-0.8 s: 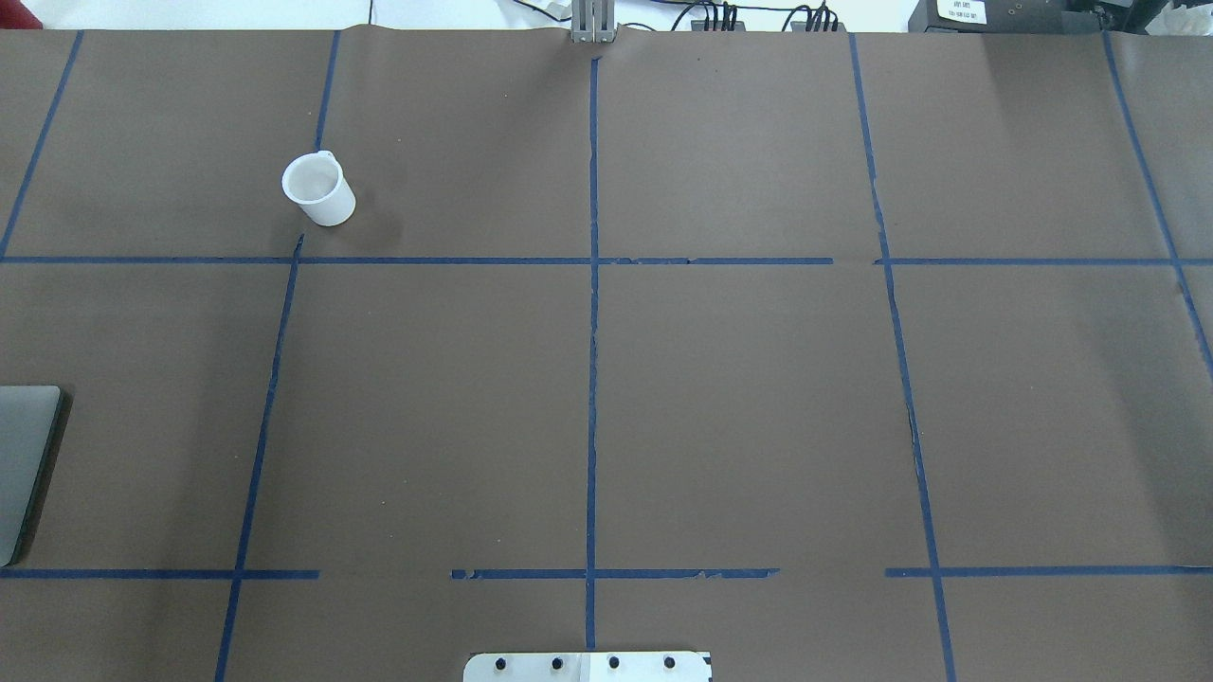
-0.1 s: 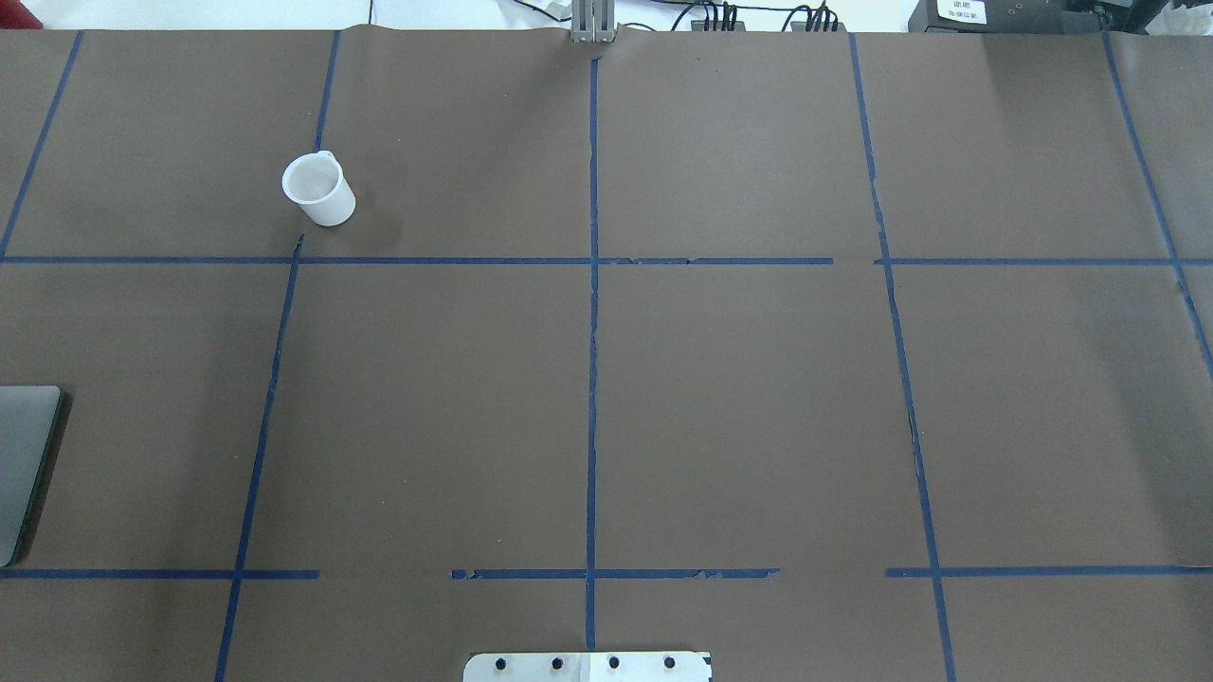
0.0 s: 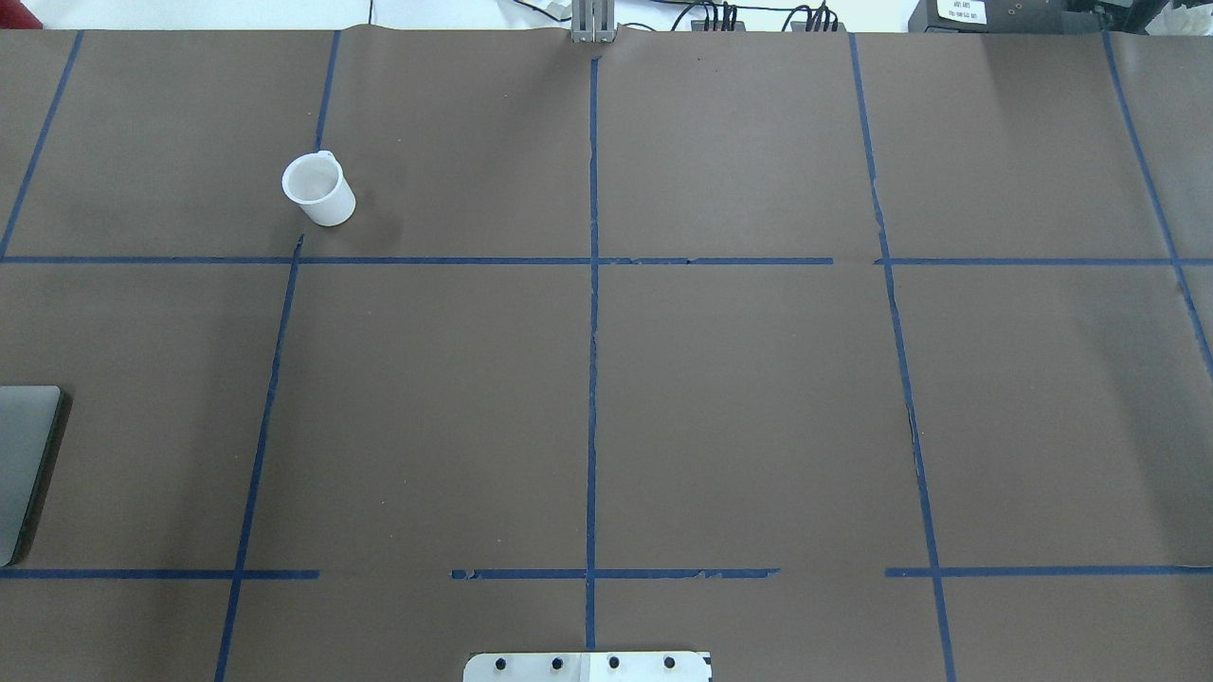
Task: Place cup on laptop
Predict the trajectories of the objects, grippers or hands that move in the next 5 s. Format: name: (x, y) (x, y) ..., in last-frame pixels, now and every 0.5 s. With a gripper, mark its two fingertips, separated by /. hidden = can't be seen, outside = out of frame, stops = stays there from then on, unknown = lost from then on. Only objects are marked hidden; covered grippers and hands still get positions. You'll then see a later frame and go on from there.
white cup: (318, 189) (318, 189) (318, 189) (318, 189) (319, 190) (322, 196) (323, 190) (285, 153) (162, 148) (0, 235) hidden
robot's left gripper: outside outside (115, 139)/(177, 143) (247, 117)/(310, 116) (298, 149)/(359, 146) (309, 177)/(359, 175) (335, 178)/(346, 177) (311, 127)/(322, 126) (193, 109)/(206, 108) outside/(12, 198) outside

